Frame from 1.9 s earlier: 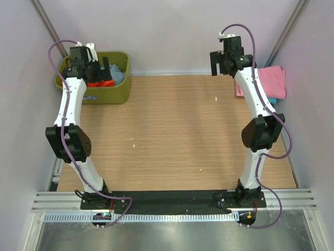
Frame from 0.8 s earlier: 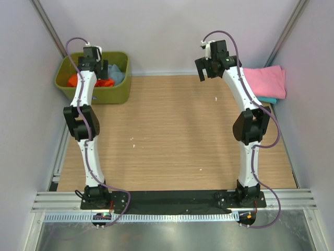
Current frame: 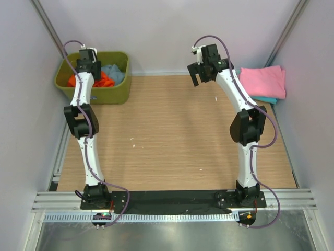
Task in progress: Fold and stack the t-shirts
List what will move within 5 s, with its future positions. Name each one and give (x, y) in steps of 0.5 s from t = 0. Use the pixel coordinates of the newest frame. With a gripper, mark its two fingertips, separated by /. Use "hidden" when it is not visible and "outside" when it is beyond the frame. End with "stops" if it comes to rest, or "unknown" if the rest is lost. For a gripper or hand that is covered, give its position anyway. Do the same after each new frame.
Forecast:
orange t-shirt: (93, 81) (92, 79) (96, 61) (172, 111) (196, 146) (198, 154) (198, 154) (198, 154) (198, 153) (191, 134) (200, 116)
robot's left gripper: (83, 77)/(96, 78) (91, 78)/(91, 78) (92, 31)/(92, 31) (132, 22)/(149, 33) (134, 103)/(147, 111) (137, 119)/(149, 125) (133, 114)/(145, 120) (131, 111)/(144, 117) (128, 108)/(141, 113) (123, 103)/(137, 109) (134, 99)/(146, 105)
robot's right gripper: (196, 83)/(211, 76) (195, 85)/(210, 77) (202, 72)/(219, 64) (227, 54)/(248, 49) (206, 103)/(218, 94) (192, 125)/(197, 118) (191, 148)/(194, 144) (189, 156)/(192, 152) (196, 156)/(196, 156) (194, 117)/(194, 117) (213, 87)/(213, 87)

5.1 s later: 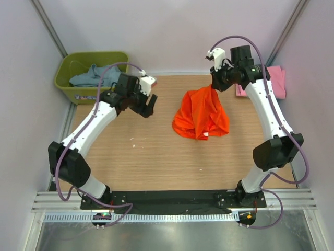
orange t-shirt: (201, 115) (207, 111) (206, 113) (206, 113) (206, 112) (207, 112) (181, 93) (181, 115) (186, 125) stops
robot's left gripper: (142, 105)/(153, 113) (166, 122)/(176, 130) (136, 101)/(150, 107) (135, 105)/(148, 111) (135, 104)/(148, 111) (134, 104)/(147, 111) (116, 102)/(132, 107) (115, 100)/(131, 106) (115, 104)/(130, 108) (109, 111)/(125, 114) (108, 112)/(124, 115)
robot's right gripper: (213, 86)/(213, 86) (211, 89)/(223, 82) (206, 126)/(210, 115) (208, 114)/(214, 104) (208, 113)/(214, 106) (209, 106)/(209, 106) (181, 53)/(181, 53) (215, 61)/(215, 61) (195, 104)/(202, 92) (172, 127)/(175, 118) (172, 113)/(175, 105)

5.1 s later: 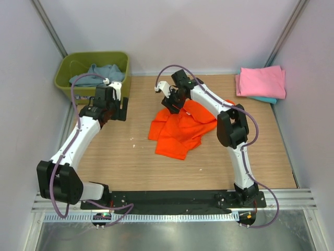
orange t-shirt: (187, 125) (187, 125) (187, 125) (186, 124) (186, 120) (187, 118) (188, 118) (187, 120) (186, 120) stops
robot's left gripper: (108, 112)/(124, 115) (109, 113)/(124, 115) (109, 113)/(125, 115) (132, 127)/(144, 129) (145, 128)/(154, 127) (146, 133)/(152, 133) (148, 137)/(149, 137) (146, 137)/(146, 137) stops
robot's right gripper: (172, 113)/(175, 105) (174, 113)/(177, 106) (175, 114)/(176, 112) (179, 106)/(179, 106) (182, 98)/(182, 97) (188, 93)/(189, 93) (196, 91)/(197, 90) (213, 105)/(214, 104) (194, 89)/(198, 82) (176, 117)/(177, 112) (171, 115)/(172, 110)

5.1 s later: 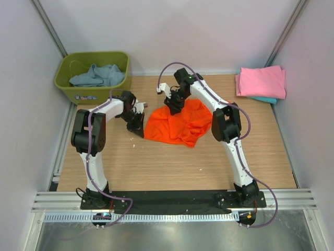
orange t-shirt: (184, 120) (184, 121) (184, 121) (184, 121) (185, 119) (189, 111) (196, 106) (203, 101) (211, 114) (193, 136) (181, 129)
robot's left gripper: (144, 137)/(144, 137) (144, 137)/(144, 137) (145, 138)/(145, 138) (145, 138)/(145, 138) (145, 137)/(145, 137) (146, 129)/(146, 129) (144, 88)/(144, 88) (133, 75)/(133, 75) (108, 65)/(108, 65) (128, 83)/(128, 83) (133, 91)/(133, 91)
robot's right gripper: (171, 115)/(172, 110) (166, 119)/(167, 114) (167, 118)/(168, 115) (168, 119)/(168, 117) (172, 111)/(172, 111) (185, 83)/(185, 83) (212, 51)/(212, 51) (267, 46)/(267, 46) (307, 58)/(307, 58) (228, 68)/(228, 68) (215, 79)/(215, 79)

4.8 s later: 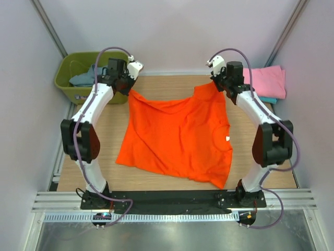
orange t-shirt: (181, 136) (181, 115) (181, 92) (207, 93) (194, 121) (179, 125) (177, 119) (177, 118) (196, 99) (212, 96) (208, 110)
robot's left gripper: (130, 90)/(130, 90) (137, 90)/(137, 90) (126, 63)/(126, 63) (103, 73)/(103, 74) (111, 65)/(111, 65) (130, 75)/(130, 75) (135, 81)/(135, 81) (136, 85)/(136, 85) (132, 57)/(132, 57) (120, 63)/(120, 63) (100, 51)/(100, 51)
robot's right gripper: (216, 81)/(216, 81) (213, 69)/(213, 69) (238, 48)/(238, 48) (294, 60)/(294, 60) (262, 47)/(262, 47) (218, 65)/(218, 65) (213, 67)/(213, 67) (217, 70)/(217, 70) (257, 48)/(257, 48) (299, 64)/(299, 64) (329, 47)/(329, 47)

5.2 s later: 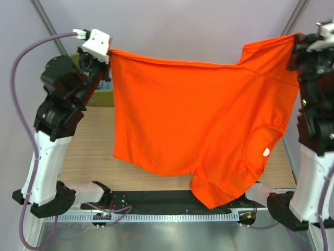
orange t-shirt: (202, 117) (207, 101) (214, 94) (198, 119) (182, 134) (184, 129) (186, 123) (186, 124) (187, 128) (187, 132) (187, 133)
robot's left gripper: (110, 50)/(110, 50) (106, 56)/(106, 56) (85, 58)/(85, 58) (112, 61)/(112, 61) (134, 94)/(134, 94) (137, 90)/(137, 90) (134, 91)/(134, 91) (131, 88)/(131, 88) (130, 97)/(130, 97) (130, 103)/(130, 103) (128, 116)/(136, 118)
robot's right gripper: (299, 33)/(299, 33) (301, 43)/(301, 43) outside (290, 32)/(290, 32) (226, 85)/(226, 85) (220, 69)/(220, 69) (221, 79)/(221, 79) (229, 77)/(229, 77) (232, 88)/(232, 88) (232, 99)/(232, 99) (225, 113)/(232, 110)

